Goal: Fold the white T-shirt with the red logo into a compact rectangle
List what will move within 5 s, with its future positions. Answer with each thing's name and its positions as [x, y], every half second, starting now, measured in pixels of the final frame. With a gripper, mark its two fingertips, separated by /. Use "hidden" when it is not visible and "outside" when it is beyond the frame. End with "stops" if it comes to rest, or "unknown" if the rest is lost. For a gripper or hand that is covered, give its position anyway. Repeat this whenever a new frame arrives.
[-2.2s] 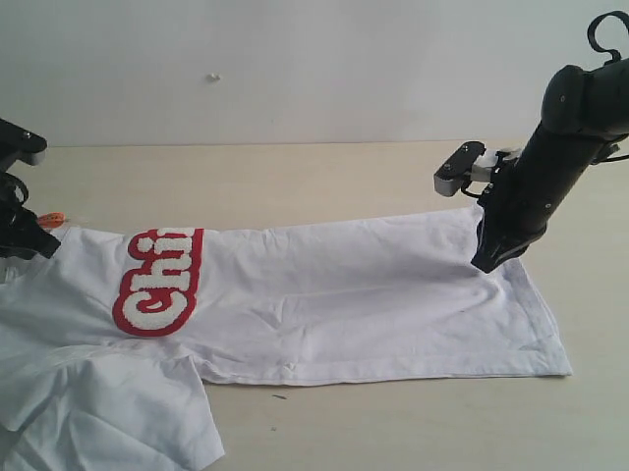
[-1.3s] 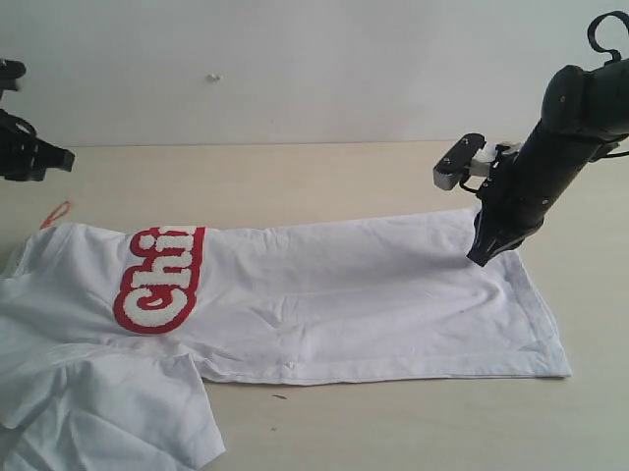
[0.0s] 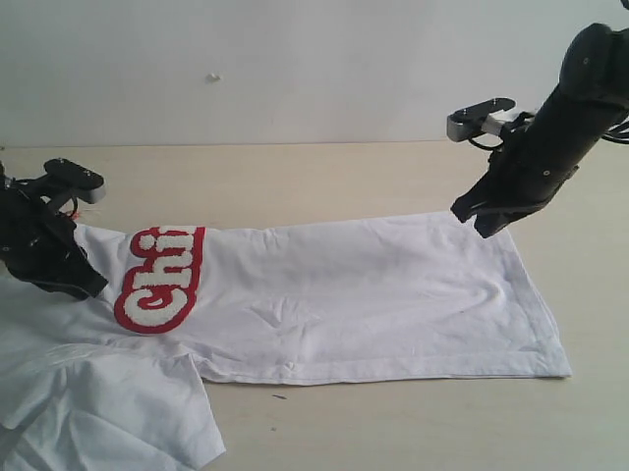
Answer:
robot's left gripper: [87, 291]/[88, 292] [75, 293]/[76, 293] [43, 302]/[43, 302] [52, 272]/[53, 272] [83, 261]/[84, 261] [150, 280]/[150, 280] [162, 385]/[162, 386] outside outside outside outside
robot's right gripper: [482, 230]/[482, 230] [482, 254]/[482, 254] [494, 253]/[494, 252] [496, 246]/[497, 246] [471, 222]/[472, 222] [449, 219]/[449, 219] [471, 187]/[472, 187] [496, 206]/[497, 206] [490, 196]/[490, 196] stops

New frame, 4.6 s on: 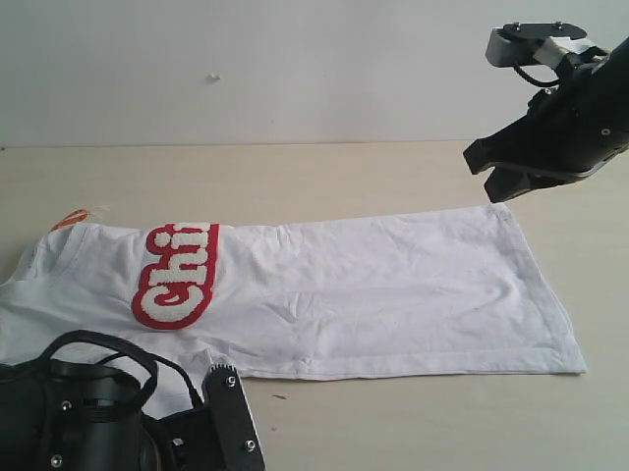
robot's left gripper: outside outside outside outside [162, 448]/outside outside [158, 424]/[159, 427] [137, 279]/[138, 282] [185, 210]/[186, 256] [192, 172]/[202, 230] [168, 175]/[183, 210]
robot's right gripper: [489, 195]/[489, 195] [489, 195]/[489, 195] [489, 194]/[489, 194] [488, 194]/[488, 194] [486, 194]/[487, 194] [486, 192]/[487, 192] [486, 192]/[486, 192] [484, 189]/[485, 189] [484, 187]/[484, 187] [481, 181]/[481, 181] [481, 182]/[481, 182]

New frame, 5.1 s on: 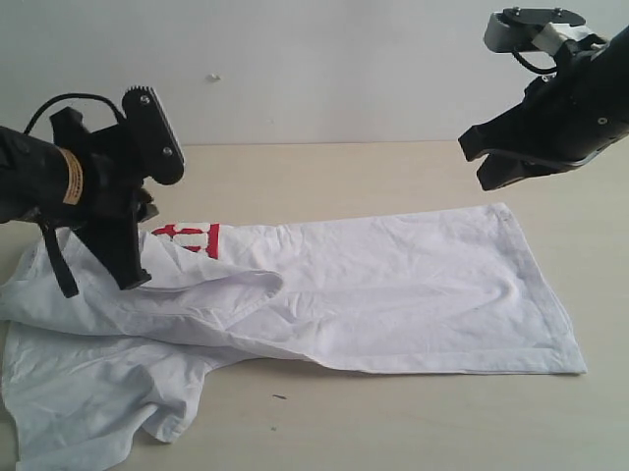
robot's left gripper: [148, 204]/[154, 217] [152, 318]/[152, 319] [169, 285]/[169, 286] [175, 213]/[176, 213] [151, 218]/[151, 219] [134, 295]/[134, 296] [174, 240]/[174, 240] [162, 200]/[162, 201] [123, 298]/[124, 299] [175, 285]/[176, 285] [208, 196]/[209, 197]
robot's right gripper: [481, 182]/[481, 182] [481, 185]/[481, 185] [481, 184]/[481, 184] [481, 182]/[481, 182] [481, 182]/[481, 182] [479, 187]/[480, 187] [478, 186]/[478, 186] [477, 186]/[478, 186] [467, 190]/[468, 190] stops

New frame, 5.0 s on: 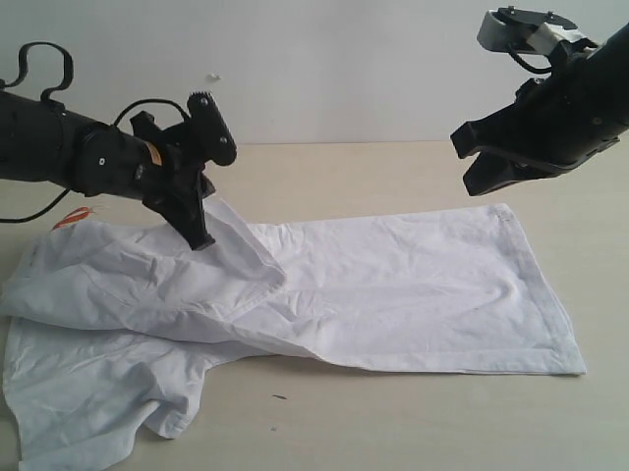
white T-shirt with red logo: [269, 309] [269, 309] [269, 309] [269, 309] [269, 309] [269, 309] [269, 309] [269, 309] [273, 307] [290, 295] [308, 287]
robot's left gripper: [208, 196]/[209, 197] [208, 164]/[209, 164] [161, 184]/[162, 185] [134, 264]/[134, 265] [164, 404]/[164, 405] [163, 453]/[163, 454] [158, 416]/[163, 464] [168, 407]/[176, 451] [130, 415]/[134, 448] [122, 284]/[122, 289] [204, 228]/[195, 267]
robot's right gripper: [466, 188]/[467, 188] [466, 188]/[467, 188] [466, 188]/[466, 188] [463, 193]/[463, 193] [459, 192]/[459, 192] [455, 193]/[455, 193] [453, 192]/[453, 192] [452, 192]/[452, 192] [449, 191]/[449, 191] stops

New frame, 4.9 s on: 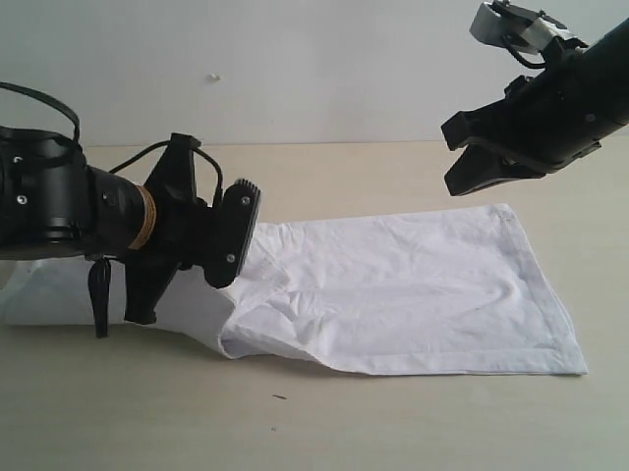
robot's left gripper: [208, 229]/[204, 249] [205, 199]/[205, 246] [212, 190]/[219, 236] [175, 225]/[193, 256] [218, 168]/[241, 196] [214, 174]/[229, 192] [191, 149]/[192, 149] [168, 171]/[168, 171] [190, 150]/[191, 150] [174, 174]/[175, 174] [38, 228]/[91, 227]
robot's right gripper: [446, 189]/[447, 189] [446, 188]/[446, 188] [445, 187]/[446, 187] [445, 190]/[445, 190] [443, 189]/[443, 189] [443, 189]/[443, 189] [462, 135]/[463, 135] [515, 70]/[515, 70] [517, 60]/[518, 60] [513, 74]/[514, 74] [481, 141]/[482, 141]

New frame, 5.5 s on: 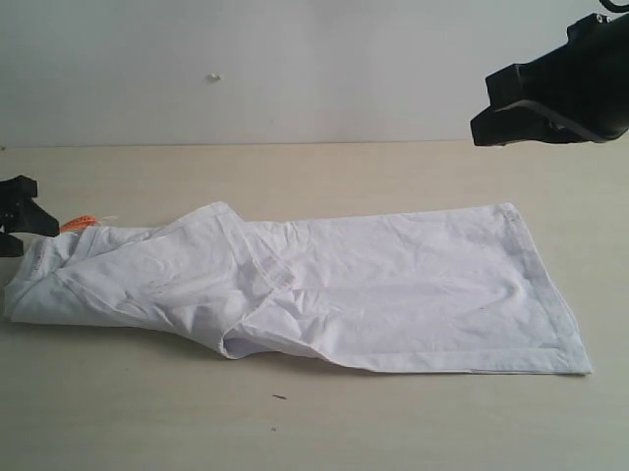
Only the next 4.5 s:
white T-shirt with red logo: [313, 287] [313, 287] [313, 287] [306, 288] [323, 277] [379, 280] [415, 292] [422, 294] stops
robot's left gripper: [17, 249]/[56, 231] [25, 254]/[59, 237] [52, 267]/[75, 256] [53, 260]/[57, 259] [140, 175]/[143, 173] [316, 136]/[320, 134] [490, 190]/[497, 189] [431, 184]/[493, 188] [214, 161]/[236, 163] [203, 195]/[211, 197]
robot's right gripper: [471, 135]/[471, 135] [468, 140]/[468, 140] [466, 139]/[467, 139] [461, 137]/[461, 137] [456, 140]/[457, 140] [485, 59]/[486, 59] outside [534, 58]/[549, 57] [551, 244]/[605, 251] [506, 295]/[551, 305]

